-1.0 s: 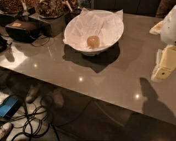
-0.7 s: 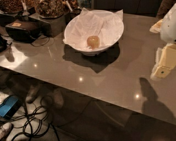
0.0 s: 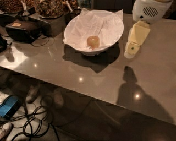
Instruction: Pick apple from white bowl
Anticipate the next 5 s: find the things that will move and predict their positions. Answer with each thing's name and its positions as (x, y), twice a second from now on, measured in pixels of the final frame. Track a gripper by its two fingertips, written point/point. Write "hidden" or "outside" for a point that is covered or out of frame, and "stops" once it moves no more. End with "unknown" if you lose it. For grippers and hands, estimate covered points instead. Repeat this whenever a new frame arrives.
robot gripper with yellow fingers: (128, 57)/(134, 19) (122, 53)/(129, 16) (111, 45)/(120, 11) (100, 37)/(112, 7) (95, 35)/(109, 7) (90, 33)/(108, 9) (90, 33)/(108, 15) (89, 36)/(107, 19) (87, 39)/(105, 23) (86, 41)/(104, 25) (87, 43)/(103, 28)

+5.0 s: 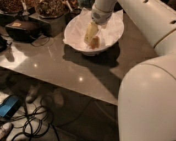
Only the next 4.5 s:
red-yellow apple: (93, 42) (93, 42) (93, 42) (93, 42) (94, 42) (94, 41) (96, 38) (97, 32) (97, 25) (98, 21)
robot gripper with yellow fingers: (87, 43)/(103, 28) (87, 46)/(104, 31) (88, 48)/(103, 35) (89, 49)/(102, 38) (90, 49)/(99, 40) (91, 48)/(99, 39) (93, 46)/(100, 36) (95, 41)/(100, 29) (95, 37)/(99, 21) (97, 34)/(100, 17)

